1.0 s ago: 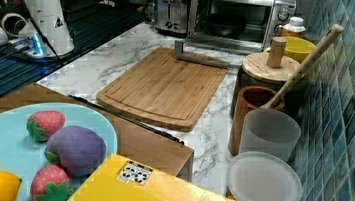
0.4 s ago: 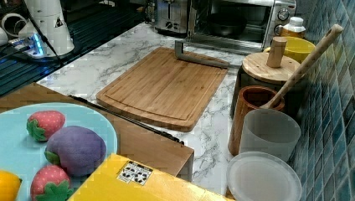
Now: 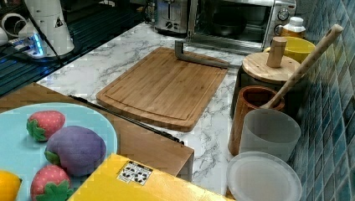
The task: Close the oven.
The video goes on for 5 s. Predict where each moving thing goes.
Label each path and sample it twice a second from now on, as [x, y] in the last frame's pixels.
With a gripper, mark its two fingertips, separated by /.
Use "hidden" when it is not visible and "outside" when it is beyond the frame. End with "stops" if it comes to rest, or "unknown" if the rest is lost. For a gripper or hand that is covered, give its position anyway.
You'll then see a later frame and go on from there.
toaster oven glass door: [217, 49] [217, 49] [217, 49] [217, 49] [217, 49] [217, 49] [217, 49] [218, 47] [219, 43] [224, 32] [227, 26]
robot gripper: outside outside [196, 62]/[200, 63] [205, 62]/[209, 63] [211, 62]/[215, 63] [210, 62]/[214, 64] [210, 63]/[214, 64] [211, 58]/[215, 59] [212, 49]/[216, 51] [220, 30]/[223, 31] outside

